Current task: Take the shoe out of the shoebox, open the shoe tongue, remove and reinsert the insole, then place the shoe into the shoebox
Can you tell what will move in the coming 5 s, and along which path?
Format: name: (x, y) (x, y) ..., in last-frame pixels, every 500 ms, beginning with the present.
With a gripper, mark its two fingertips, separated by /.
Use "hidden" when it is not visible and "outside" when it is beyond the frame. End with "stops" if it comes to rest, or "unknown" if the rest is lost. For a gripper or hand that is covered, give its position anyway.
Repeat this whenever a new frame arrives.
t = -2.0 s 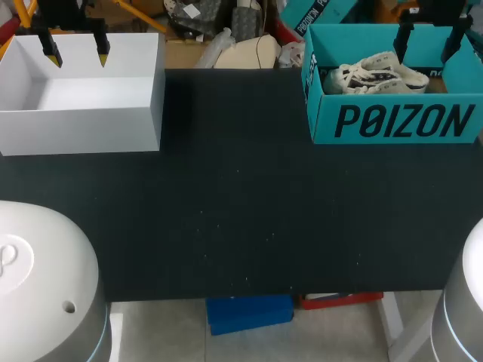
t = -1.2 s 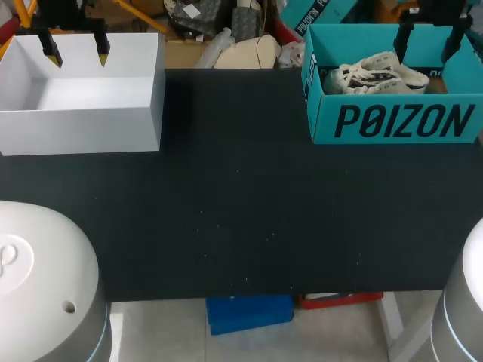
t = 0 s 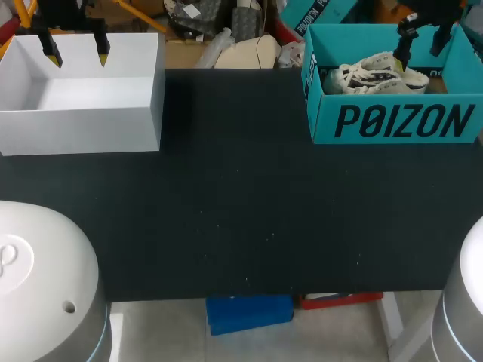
black and white canvas sneaker: (377, 98) (377, 98) (377, 98) (377, 98) (377, 98) (377, 98) (376, 99) (384, 84) (393, 64) (378, 63) (326, 90)
white and blue insole: hidden hidden hidden hidden hidden hidden hidden hidden hidden (380, 71) (327, 96)
robot's right gripper: (401, 70)/(431, 57) (407, 73)/(421, 51) (402, 74)/(400, 64) (395, 85)/(393, 75) (392, 90)/(390, 83) (390, 102)/(389, 96) (386, 104)/(386, 104) (392, 95)/(392, 95) (405, 63)/(405, 62) (400, 29)/(400, 29) (345, 34)/(345, 34)

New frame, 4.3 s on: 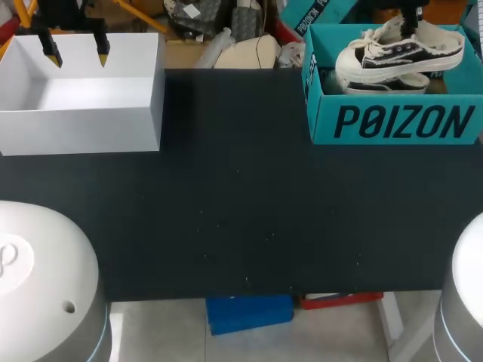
black and white canvas sneaker: (399, 53) (347, 79) (294, 106) (241, 132) (219, 168) (230, 191) (240, 192) stops
white and blue insole: (401, 60) (348, 86) (296, 112) (244, 137) (221, 172) (234, 193) (242, 195) stops
robot's right gripper: (404, 40)/(404, 39) (373, 28)/(373, 27) (300, 70)/(300, 69) (247, 119)/(247, 118) (225, 156)/(226, 155) (236, 175)/(236, 175) (244, 178)/(245, 177) (254, 178)/(255, 168) (260, 170)/(260, 137) (291, 164)/(285, 130) (294, 166)/(287, 131)

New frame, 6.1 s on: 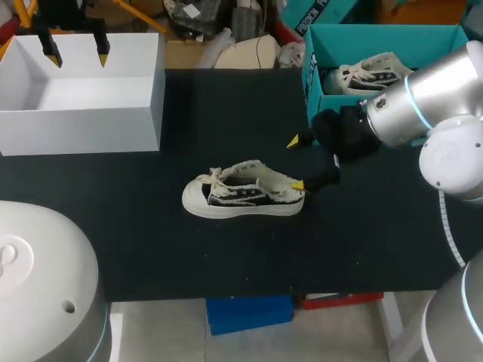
robot's left gripper: (61, 64)/(101, 64) (62, 64)/(101, 64) (61, 64)/(101, 64) (61, 64)/(101, 64) (61, 64)/(101, 64) (62, 59)/(102, 61) (115, 81)/(156, 82) (117, 95)/(159, 92) (146, 99)/(190, 100) (182, 142)/(226, 144) (209, 162)/(249, 171)
robot's right gripper: (291, 187)/(288, 153) (295, 199)/(294, 168) (292, 204)/(292, 174) (286, 209)/(286, 180) (281, 212)/(281, 185) stops

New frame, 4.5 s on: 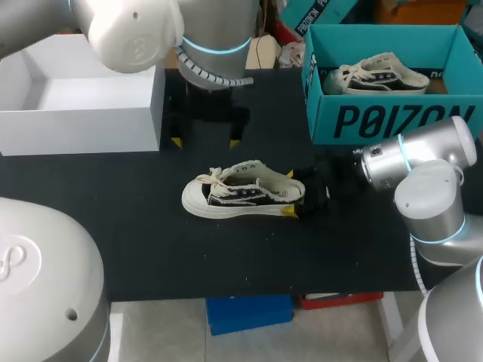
robot's left gripper: (182, 142)/(226, 144) (209, 162)/(249, 171) (231, 173)/(268, 183) (224, 178)/(257, 191) (231, 180)/(251, 189) (242, 186)/(242, 186) (237, 172)/(238, 172) (210, 170)/(211, 171) (191, 169)/(206, 173) (159, 170)/(197, 180) (156, 177)/(193, 187)

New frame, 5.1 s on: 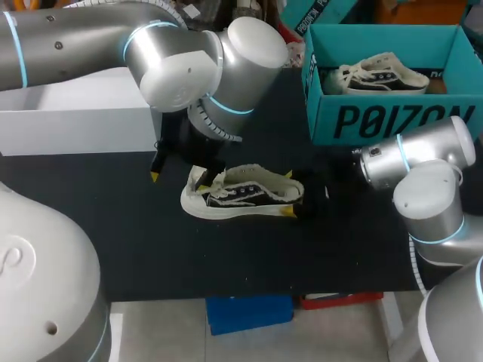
robot's left gripper: (156, 178)/(193, 188) (157, 182)/(193, 193) (179, 160)/(215, 176) (218, 159)/(226, 164) (224, 163)/(224, 163) (224, 161)/(224, 161) (241, 164)/(241, 164) (248, 176)/(248, 176) (256, 187)/(256, 187) (255, 202)/(255, 202) (258, 209)/(258, 209)

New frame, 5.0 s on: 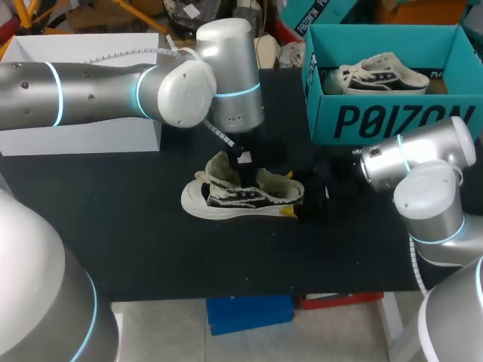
white and blue insole: (244, 198) (244, 198) (244, 198) (244, 198) (244, 198) (244, 198) (244, 198) (244, 194) (245, 186) (250, 189) (251, 190)
robot's left gripper: (258, 209)/(258, 209) (259, 210)/(259, 211) (257, 205)/(257, 209) (251, 201)/(251, 209) (251, 187)/(252, 213) (249, 190)/(251, 206) (251, 201)/(251, 204) (251, 197)/(251, 198) (250, 185)/(250, 186) (258, 192)/(258, 195) (260, 188)/(258, 202)

